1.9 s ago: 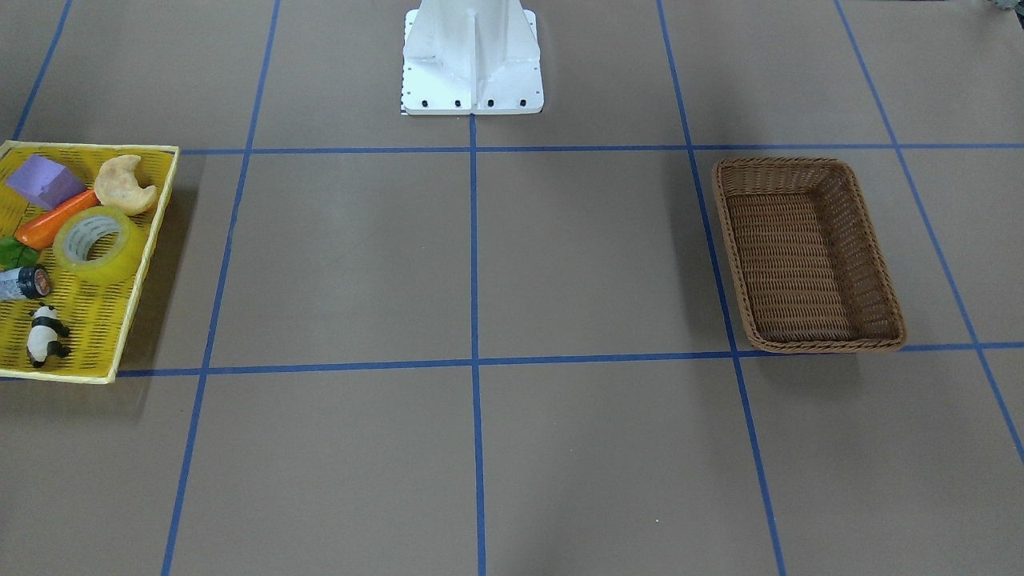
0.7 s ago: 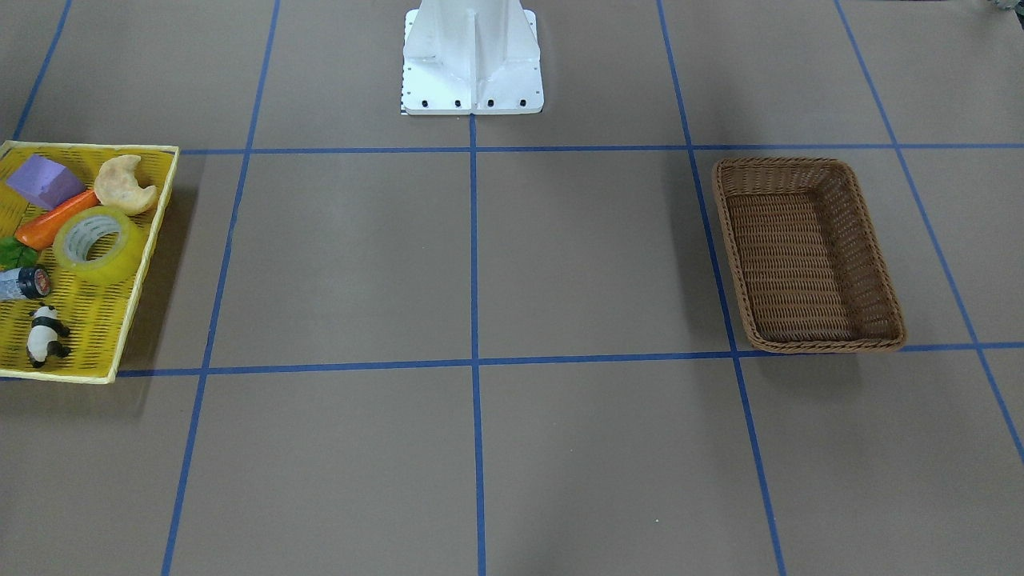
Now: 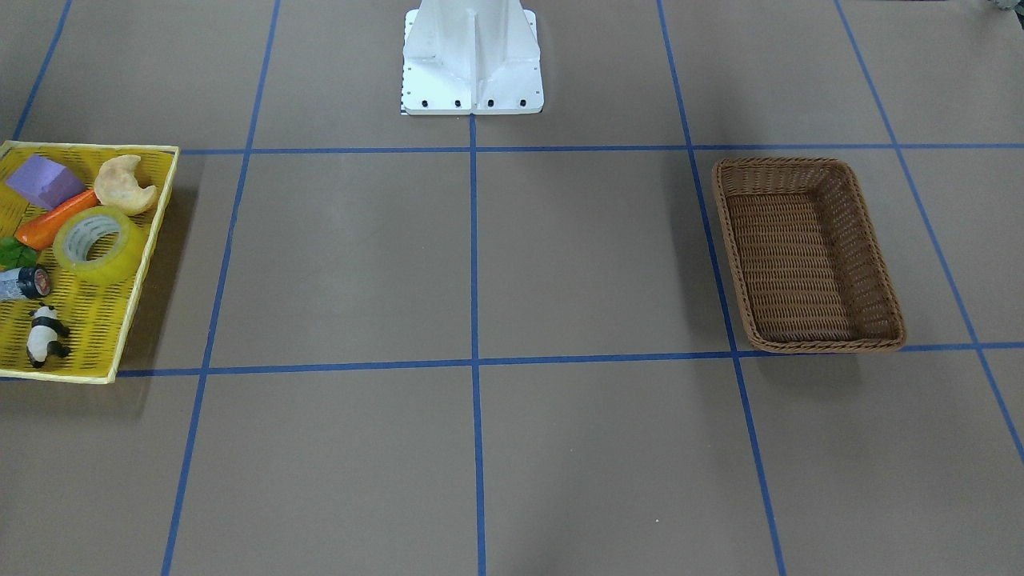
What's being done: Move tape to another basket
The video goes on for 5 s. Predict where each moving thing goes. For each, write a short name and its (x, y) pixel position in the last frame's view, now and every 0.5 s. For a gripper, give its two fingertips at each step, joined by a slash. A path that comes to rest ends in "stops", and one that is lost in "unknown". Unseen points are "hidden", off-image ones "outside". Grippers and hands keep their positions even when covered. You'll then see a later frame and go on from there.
robot's right gripper: outside outside outside outside outside outside (46, 238)/outside (87, 242)/(29, 278) (87, 245)/(37, 290) (87, 251)/(43, 299) (94, 256)/(55, 305)

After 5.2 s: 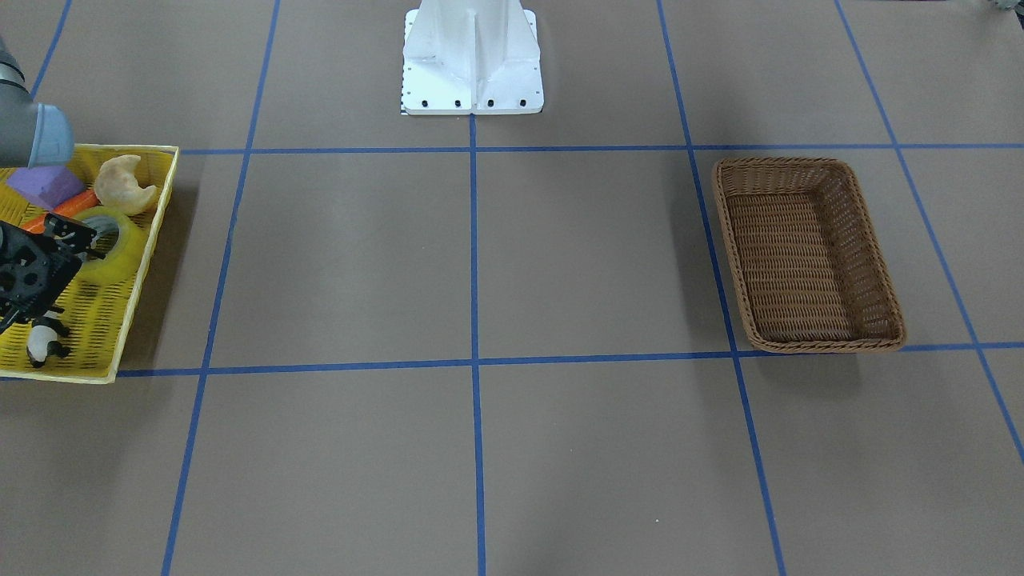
yellow tape roll: (99, 246) (99, 246) (99, 246) (100, 246) (98, 244) (94, 240) (89, 236) (87, 237) (116, 235) (238, 213) (324, 195)
robot's right gripper: (98, 256)/(61, 305) (104, 250)/(68, 299) (101, 244)/(66, 293) (97, 249)/(71, 285) (92, 256)/(76, 278) (89, 262)/(81, 273) (79, 259)/(71, 271) (47, 252)/(36, 264) (72, 255)/(58, 264) (205, 232)/(191, 238) (311, 201)/(298, 207)

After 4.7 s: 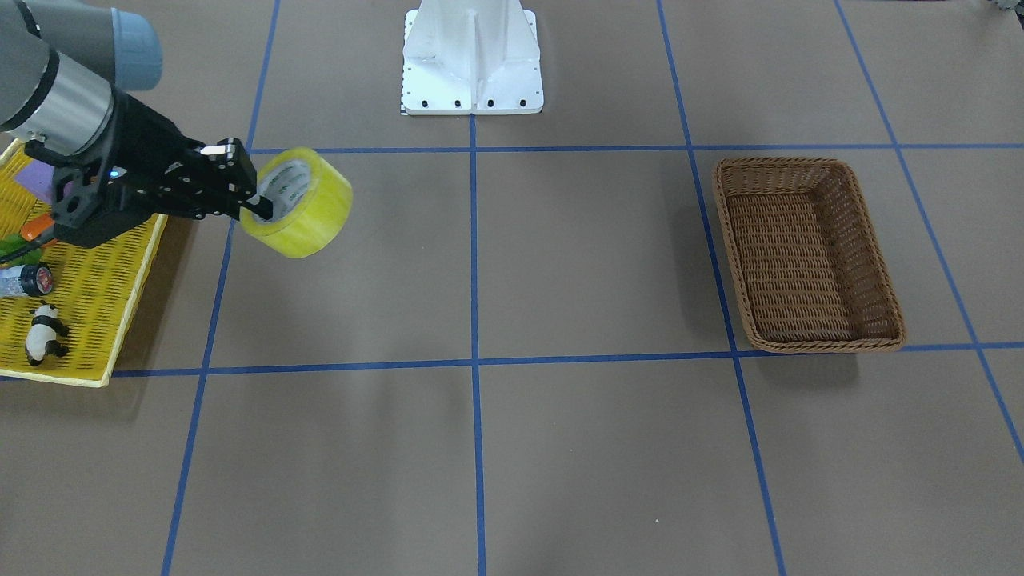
yellow tape roll: (296, 203) (351, 186) (405, 170) (454, 152) (468, 129) (479, 111) (488, 101) (496, 91) stops
robot's left gripper: outside outside outside (1018, 250)/(989, 227) (852, 234)/(844, 217) (708, 183)/(704, 181) (631, 148)/(629, 125) (600, 156)/(596, 132) (565, 152)/(556, 128) (544, 130)/(532, 104) (526, 108)/(516, 84)
robot's right gripper: (271, 214)/(257, 220) (335, 200)/(322, 207) (394, 192)/(382, 199) (433, 171)/(423, 179) (443, 153)/(435, 162) (465, 130)/(457, 139) (475, 120)/(468, 130) stops

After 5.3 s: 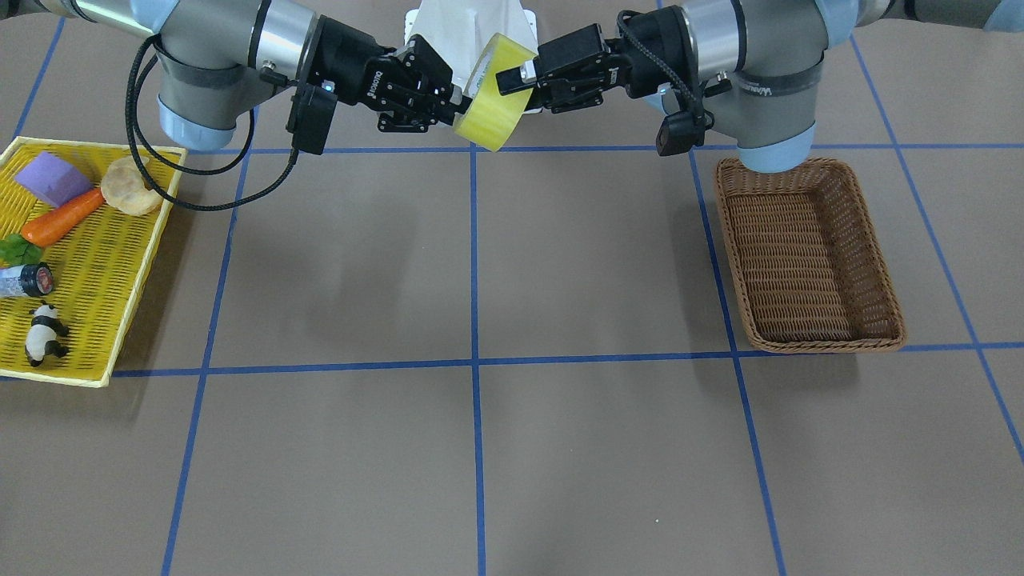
yellow tape roll: (494, 93) (492, 89) (489, 87) (488, 90) (486, 93) (495, 100) (499, 109) (602, 169) (707, 231) (815, 259) (856, 250)
robot's left gripper: (508, 103)/(500, 83) (500, 96)/(494, 83) (499, 94)/(494, 83) (498, 94)/(494, 84) (496, 91)/(493, 85) (498, 95)/(496, 89) (501, 103)/(499, 97) (544, 163)/(540, 155) (672, 264)/(665, 259) (798, 254)/(784, 255) (864, 240)/(847, 244)
robot's right gripper: (480, 117)/(474, 127) (478, 115)/(471, 125) (477, 110)/(471, 121) (483, 97)/(465, 129) (478, 85)/(454, 133) (459, 91)/(435, 137) (376, 151)/(345, 195) (228, 239)/(180, 273) (77, 308)/(4, 332) outside outside

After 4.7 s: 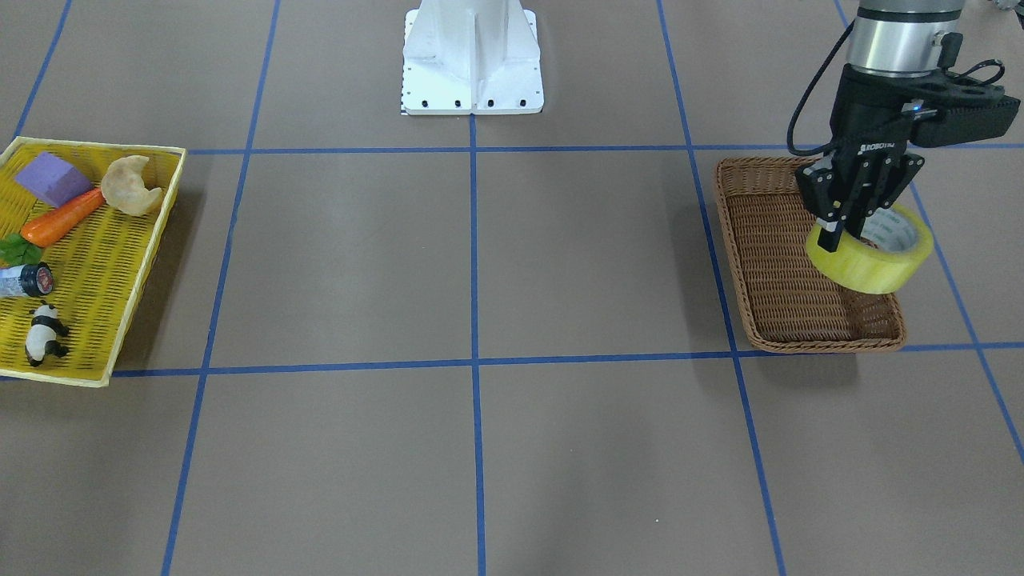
yellow tape roll: (869, 246) (845, 253) (821, 259) (808, 262) (794, 256) stops
robot's left gripper: (844, 246)/(827, 249) (843, 239)/(827, 243) (802, 255)/(788, 258) (792, 261)/(778, 265) (797, 258)/(763, 267) (853, 245)/(789, 252) outside/(962, 244) outside outside outside outside

